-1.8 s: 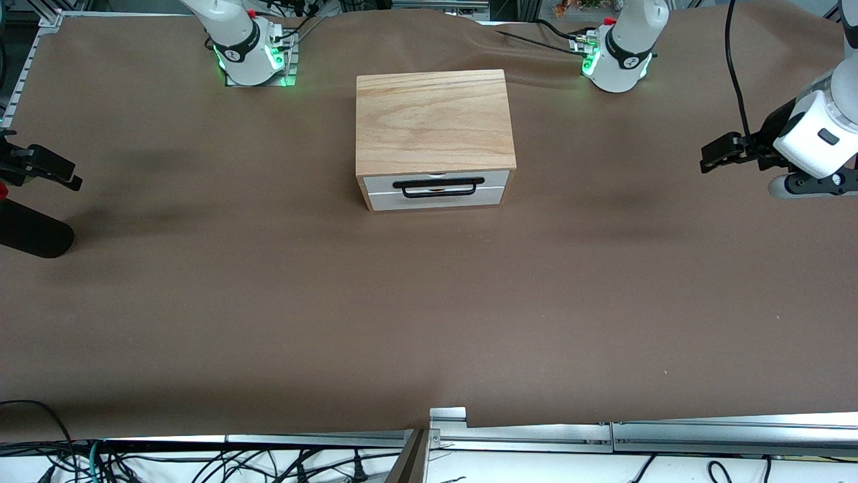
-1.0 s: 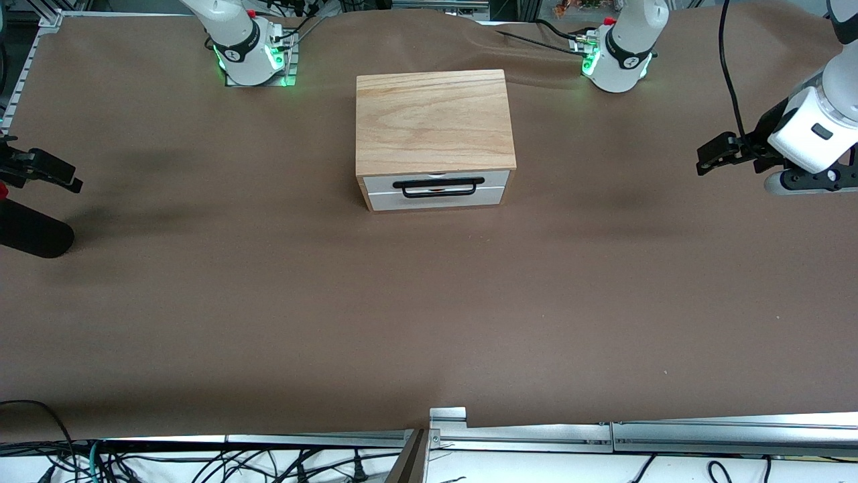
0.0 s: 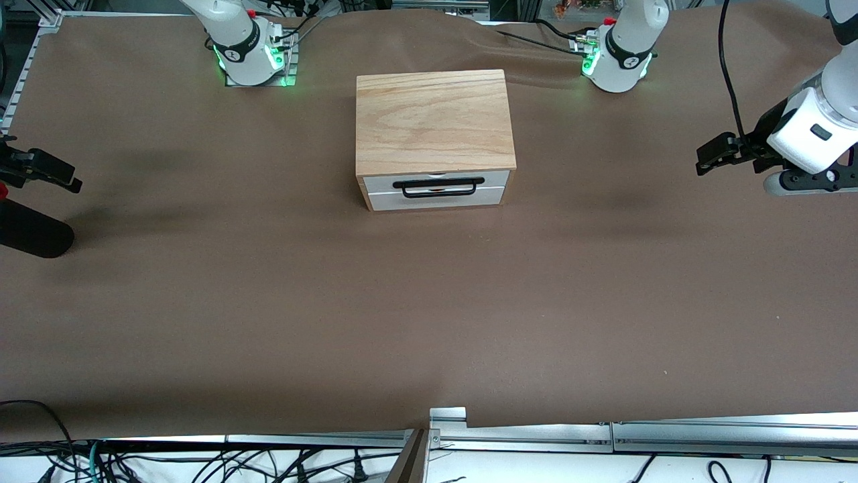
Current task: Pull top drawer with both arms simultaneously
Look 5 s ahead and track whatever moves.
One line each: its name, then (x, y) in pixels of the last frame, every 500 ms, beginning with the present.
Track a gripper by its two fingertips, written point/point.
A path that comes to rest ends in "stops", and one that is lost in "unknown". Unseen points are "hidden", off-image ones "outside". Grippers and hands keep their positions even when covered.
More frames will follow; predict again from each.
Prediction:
robot's left gripper: (699, 169)/(752, 167) (699, 169)/(752, 167) (699, 170)/(751, 167) (699, 170)/(752, 167) (699, 170)/(752, 167) (699, 170)/(752, 167) (699, 170)/(752, 167) (699, 170)/(752, 167) (682, 177)/(730, 175) (632, 206)/(672, 204) (562, 202)/(592, 203)
robot's right gripper: (25, 183)/(77, 188) (25, 183)/(77, 188) (25, 183)/(77, 188) (25, 183)/(77, 188) (25, 183)/(77, 188) (25, 183)/(76, 188) (25, 183)/(76, 188) (24, 183)/(76, 188) (39, 191)/(89, 196) (108, 206)/(152, 206) (219, 232)/(240, 232)

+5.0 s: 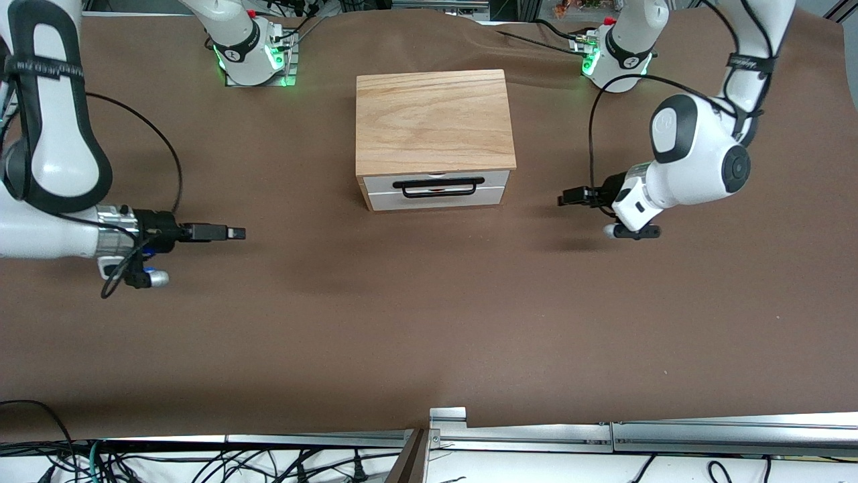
robot's left gripper: (560, 202)/(590, 203) (507, 196)/(519, 210) (486, 189)/(485, 205) (471, 179)/(470, 191) stops
robot's right gripper: (221, 233)/(242, 233) (296, 257)/(300, 249) (358, 254)/(357, 243) (389, 242)/(387, 227) (395, 229)/(394, 213) (411, 213)/(410, 197) (416, 207)/(416, 191) (418, 204)/(419, 188) (410, 199)/(407, 183) (411, 195)/(409, 184) (411, 192)/(411, 188)

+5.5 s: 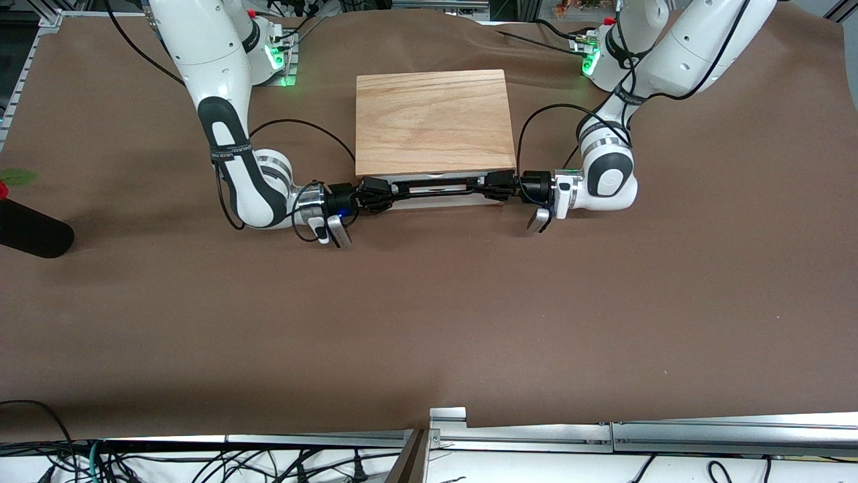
wooden drawer with white front and black handle: (434, 142) (435, 148) (435, 153) (436, 160) (435, 171) (435, 185) (434, 199) stops
robot's left gripper: (467, 183)/(466, 188) (467, 188)/(467, 192) (468, 197)/(468, 200) (471, 209)/(471, 210) (472, 224)/(472, 225) (473, 245)/(473, 244) (483, 252)/(483, 252) (487, 251)/(487, 250) (527, 248)/(529, 244) (593, 213)/(616, 216) (663, 182)/(706, 188)
robot's right gripper: (411, 192)/(411, 189) (412, 196)/(411, 193) (412, 205)/(412, 201) (413, 214)/(412, 211) (413, 229)/(413, 226) (411, 245)/(411, 242) (408, 252)/(408, 249) (408, 253)/(408, 250) (371, 293)/(370, 280) (358, 301)/(360, 286) (308, 324)/(324, 310)

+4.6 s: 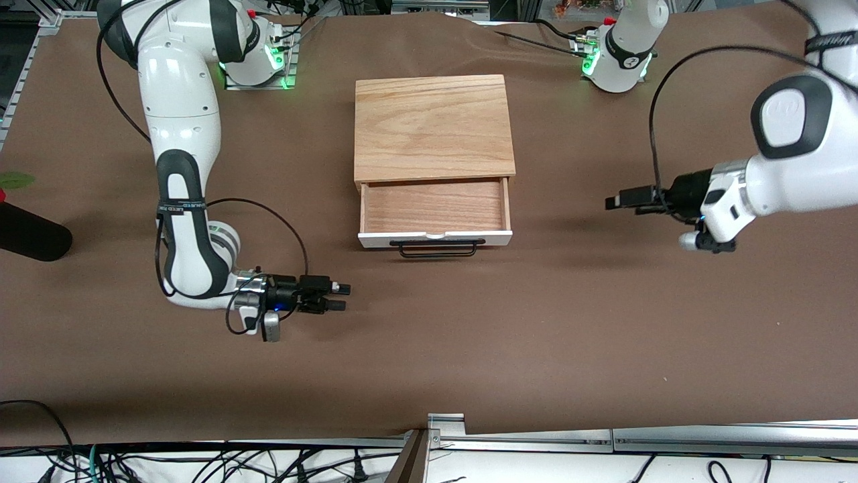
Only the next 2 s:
robot's left gripper: (609, 202)/(638, 207) (682, 179)/(730, 185) (714, 148)/(767, 151) (717, 140)/(771, 141) (713, 136)/(767, 137)
robot's right gripper: (346, 306)/(351, 291) (298, 330)/(319, 318) (243, 340)/(278, 330) (187, 310)/(230, 303) (57, 256)/(109, 255)

